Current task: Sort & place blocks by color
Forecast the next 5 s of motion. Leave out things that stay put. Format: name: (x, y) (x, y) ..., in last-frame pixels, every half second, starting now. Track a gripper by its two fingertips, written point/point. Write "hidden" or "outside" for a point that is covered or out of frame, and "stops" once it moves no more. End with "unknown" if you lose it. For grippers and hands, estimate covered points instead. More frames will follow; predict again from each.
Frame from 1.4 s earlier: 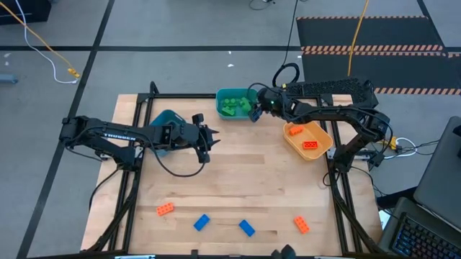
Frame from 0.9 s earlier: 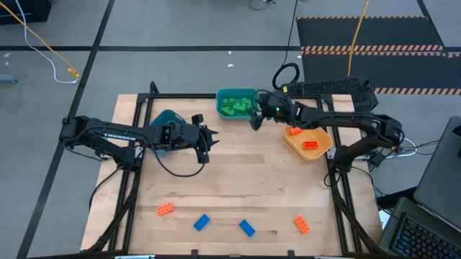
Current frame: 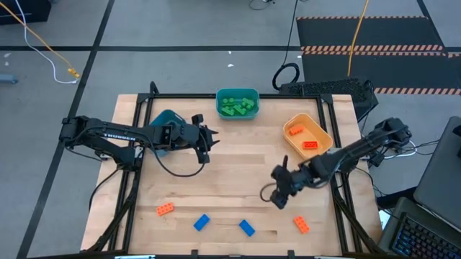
robot's right gripper: (271, 199)/(277, 192) (287, 223)/(296, 218) (296, 223)/(306, 218) (298, 226)/(308, 220) (298, 227)/(306, 221) (297, 216)/(302, 212) (302, 163)/(307, 160) (306, 139)/(311, 135) (306, 134)/(316, 128) (306, 134)/(316, 128) (290, 134)/(299, 128)

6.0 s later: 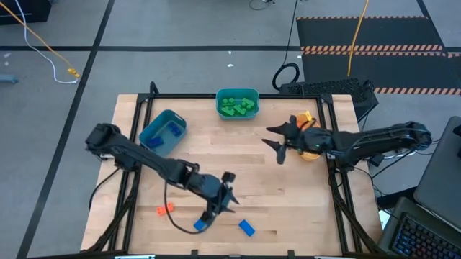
blue brick: (247, 228) (247, 228) (247, 228) (247, 228) (247, 224) (246, 213) hidden hidden hidden (161, 146) (162, 146)
robot's left gripper: (238, 204)/(235, 211) (245, 212)/(239, 224) (249, 219)/(238, 234) (249, 218)/(240, 231) (247, 220)/(241, 229) (244, 214)/(240, 219) (229, 159)/(228, 165) (198, 128)/(201, 133) (169, 125)/(174, 129) (159, 125)/(171, 136) (182, 150)/(189, 161)
robot's right gripper: (262, 139)/(266, 129) (267, 157)/(268, 146) (265, 168)/(265, 156) stops

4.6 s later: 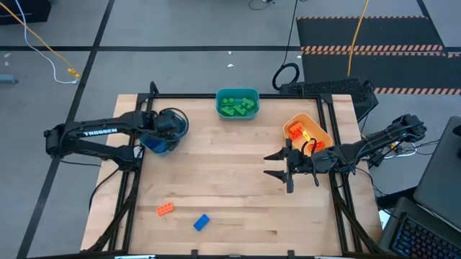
robot's left gripper: (160, 126)/(173, 137) (186, 158)/(191, 169) (194, 204)/(197, 215) (196, 215)/(199, 226) (199, 215)/(203, 226) (199, 214)/(204, 225) (192, 203)/(196, 214) (186, 196)/(187, 203) (167, 148)/(170, 154) (155, 126)/(166, 139) (159, 145)/(167, 156)
robot's right gripper: (264, 169)/(264, 158) (264, 169)/(264, 158) (264, 169)/(264, 158) (261, 168)/(262, 157) (257, 169)/(259, 159) (258, 172)/(259, 162) (258, 174)/(260, 164) (260, 179)/(261, 168) stops

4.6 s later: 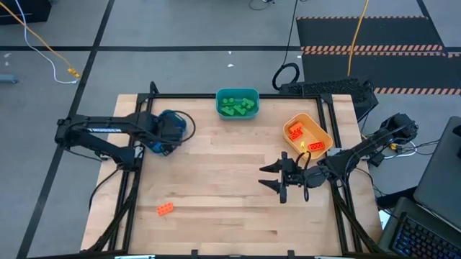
orange brick: (165, 209) (165, 209) (165, 209) hidden hidden hidden hidden (181, 202) (202, 192) (222, 182) (239, 176)
robot's left gripper: (154, 125)/(166, 140) (162, 153)/(169, 164) (164, 189)/(168, 203) (159, 200)/(162, 214) (158, 202)/(161, 216) (156, 201)/(159, 214) (161, 205)/(163, 213) (182, 197)/(184, 203) (224, 180)/(224, 187) (236, 178)/(236, 185) (239, 175)/(239, 182)
robot's right gripper: (258, 179)/(260, 169) (258, 180)/(260, 169) (259, 180)/(260, 170) (260, 181)/(261, 171) (260, 181)/(261, 171) (260, 183)/(262, 172) (260, 183)/(262, 172) (260, 179)/(262, 169) (251, 179)/(252, 167) (244, 182)/(245, 169) (241, 179)/(242, 164)

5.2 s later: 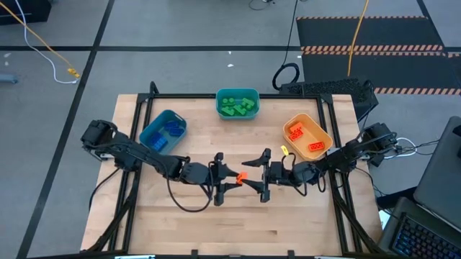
orange brick: (241, 177) (243, 176) (248, 169) (269, 148) (282, 136) (296, 128) (299, 126) (302, 124) stops
robot's left gripper: (241, 177)/(242, 184) (243, 175)/(243, 183) (236, 172)/(236, 184) (219, 173)/(220, 186) (214, 190)/(214, 198) (208, 203)/(207, 211) (212, 186)/(212, 194) (219, 168)/(220, 176) (225, 160)/(226, 168) stops
robot's right gripper: (240, 178)/(242, 163) (240, 178)/(241, 165) (240, 176)/(241, 169) (263, 149)/(267, 145) (278, 136)/(283, 133) (291, 129)/(296, 126) (296, 126)/(301, 124) (298, 122)/(303, 120) (296, 123)/(301, 121) (300, 120)/(305, 118) (301, 120)/(308, 117)

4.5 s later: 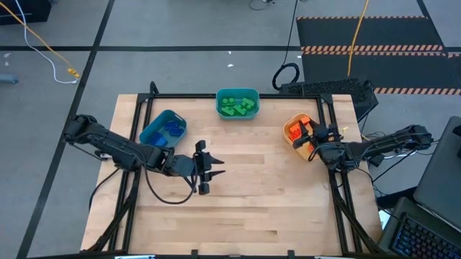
orange brick: (305, 122) (304, 125) (304, 129) (304, 132) hidden hidden hidden hidden (304, 140) stops
robot's left gripper: (225, 163)/(225, 170) (224, 164)/(225, 171) (224, 163)/(225, 171) (224, 163)/(225, 171) (228, 155)/(229, 162) (233, 136)/(234, 143) (234, 142)/(233, 149) (227, 142)/(227, 143) (205, 147)/(205, 147) (194, 150)/(194, 150) (192, 150)/(192, 150)
robot's right gripper: (300, 120)/(305, 118) (301, 120)/(308, 117) (299, 121)/(309, 117) (299, 121)/(311, 116) (284, 132)/(290, 123) (274, 148)/(276, 136) (275, 151)/(276, 139) (277, 153)/(277, 146) (280, 150)/(281, 149) (281, 147)/(281, 147) (284, 147)/(284, 147)

